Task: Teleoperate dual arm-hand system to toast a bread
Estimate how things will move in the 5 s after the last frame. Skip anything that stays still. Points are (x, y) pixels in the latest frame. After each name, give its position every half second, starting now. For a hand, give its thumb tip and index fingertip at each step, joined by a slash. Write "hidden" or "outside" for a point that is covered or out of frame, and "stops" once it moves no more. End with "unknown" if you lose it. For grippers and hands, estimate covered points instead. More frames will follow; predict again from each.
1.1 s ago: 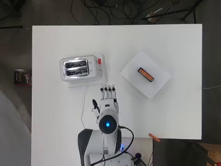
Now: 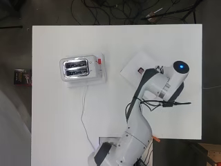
slice of bread: (146, 74) (145, 73) (146, 74) (146, 74) (144, 77) (123, 56) (65, 62) (69, 63) (73, 65) (74, 64) (75, 64)
five-fingered robot hand: (147, 82)/(155, 70) (141, 78)/(148, 72) (147, 80)/(155, 72) (145, 82)/(151, 75) (145, 82)/(148, 76) (126, 62)/(128, 56) (64, 66)/(63, 59) (68, 67)/(67, 60) (72, 68)/(71, 61) (75, 66)/(76, 55) (76, 63)/(80, 48)

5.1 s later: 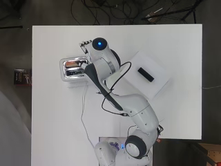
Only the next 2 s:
five-fingered robot hand: (77, 62)/(81, 46) (97, 57)/(106, 50) (98, 59)/(108, 52) (107, 58)/(116, 51) (145, 65)/(161, 57)

